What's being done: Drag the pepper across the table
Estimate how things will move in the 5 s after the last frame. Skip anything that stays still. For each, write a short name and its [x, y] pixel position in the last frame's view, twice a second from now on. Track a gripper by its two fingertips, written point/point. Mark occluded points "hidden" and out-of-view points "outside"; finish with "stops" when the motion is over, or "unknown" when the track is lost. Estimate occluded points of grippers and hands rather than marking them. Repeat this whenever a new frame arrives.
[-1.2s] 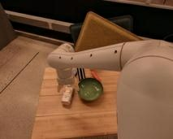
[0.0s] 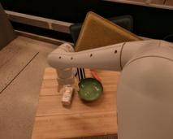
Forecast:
robot's right gripper: [61, 91]/[77, 90] [61, 91]/[77, 90] [61, 91]/[78, 89] [68, 77]/[84, 74] [68, 76]/[83, 73] [85, 71]/[99, 68] [91, 71]/[105, 68] [95, 71]/[108, 68] [97, 72]/[109, 69] [93, 73]/[104, 71] [93, 76]/[104, 74]

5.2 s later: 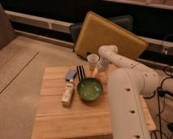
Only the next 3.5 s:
red chili pepper: [96, 76] [96, 76] [102, 75] [110, 74] [115, 74] [116, 74] [117, 74] [118, 74]
robot's right gripper: [93, 78]/[104, 76] [91, 78]/[100, 76] [96, 76]/[98, 76] [106, 75]/[107, 75] [119, 74]/[120, 74] [115, 74]/[122, 74] [111, 74]/[126, 73] [111, 74]/[126, 73]

